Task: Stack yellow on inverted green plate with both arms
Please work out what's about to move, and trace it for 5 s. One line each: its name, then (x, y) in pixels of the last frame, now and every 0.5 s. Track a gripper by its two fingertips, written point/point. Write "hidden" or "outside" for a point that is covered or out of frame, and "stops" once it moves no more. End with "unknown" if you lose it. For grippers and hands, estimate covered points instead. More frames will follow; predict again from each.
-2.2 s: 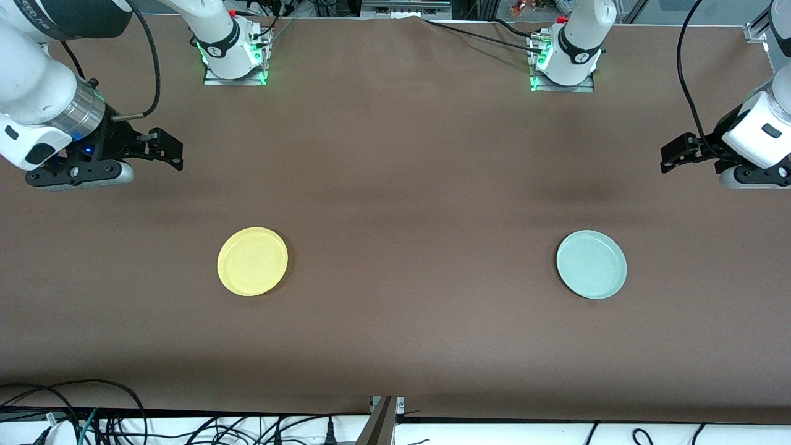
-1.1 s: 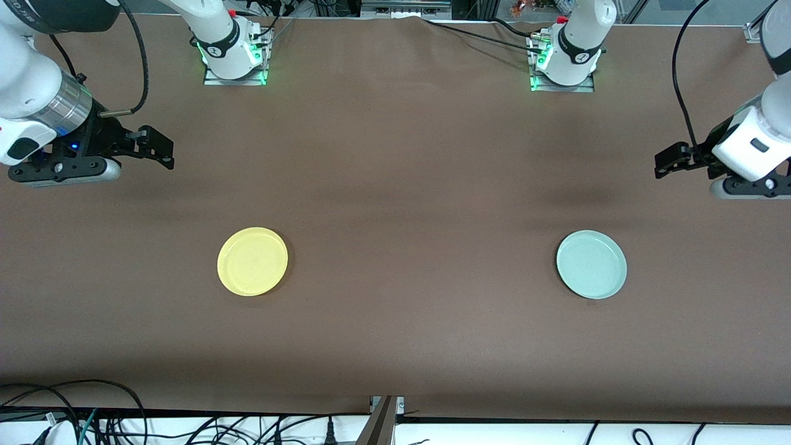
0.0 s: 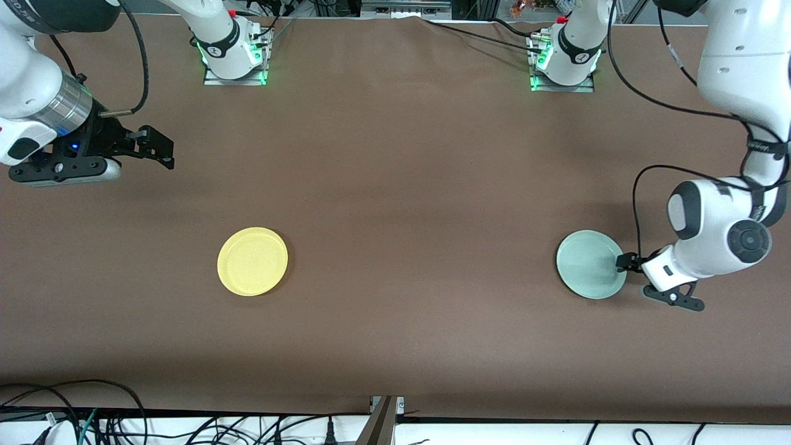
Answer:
pale green plate: (591, 265) (590, 264) (587, 264) (570, 265) (539, 252) (515, 243) (491, 234) (475, 228) (466, 226) (429, 219) (435, 224)
robot's left gripper: (620, 269)/(655, 279) (608, 271)/(633, 280) (617, 275)/(619, 276) (606, 281)/(607, 281) (570, 266)/(571, 267) (528, 242)/(529, 243) (499, 236)/(500, 236) (485, 227)/(485, 227) (470, 224)/(470, 224) (405, 222)/(425, 227) (389, 239)/(423, 242)
robot's right gripper: (122, 169)/(170, 165) (122, 169)/(170, 165) (123, 169)/(172, 165) (128, 169)/(176, 164) (129, 169)/(178, 164) (123, 169)/(172, 165) (116, 170)/(165, 166) (98, 179)/(147, 177) (152, 244)/(192, 239) (184, 260)/(217, 256) (199, 264)/(221, 262)

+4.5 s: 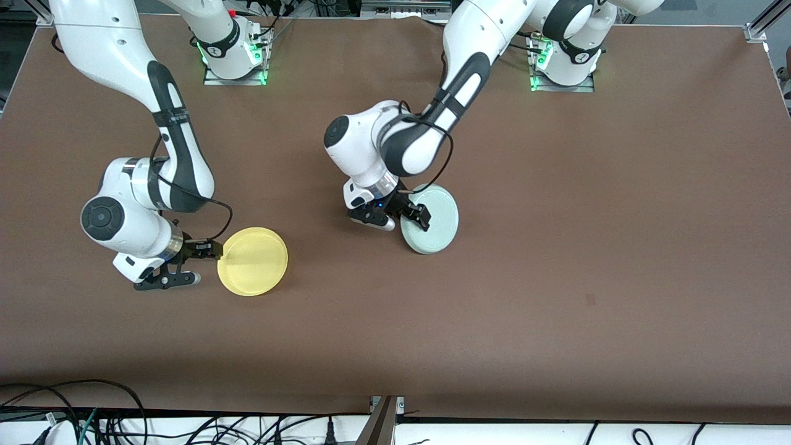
yellow plate: (252, 261) (252, 261) (252, 261) (253, 262) (282, 260) (349, 250) (439, 214) (441, 217) (438, 221) stops
robot's left gripper: (407, 222)/(426, 227) (388, 237)/(422, 241) (491, 260)/(534, 260) (578, 215)/(626, 219) (650, 171)/(702, 175) (662, 171)/(714, 170) (680, 170)/(730, 167) (686, 159)/(738, 160) stops
robot's right gripper: (183, 260)/(216, 256) (198, 264)/(221, 262) (208, 264)/(220, 263) (211, 264)/(220, 263) (234, 266)/(234, 266) (309, 248)/(309, 248) (408, 204)/(408, 204) (408, 210)/(409, 210) (405, 214)/(406, 214) (399, 215)/(414, 217) (330, 218)/(364, 228)

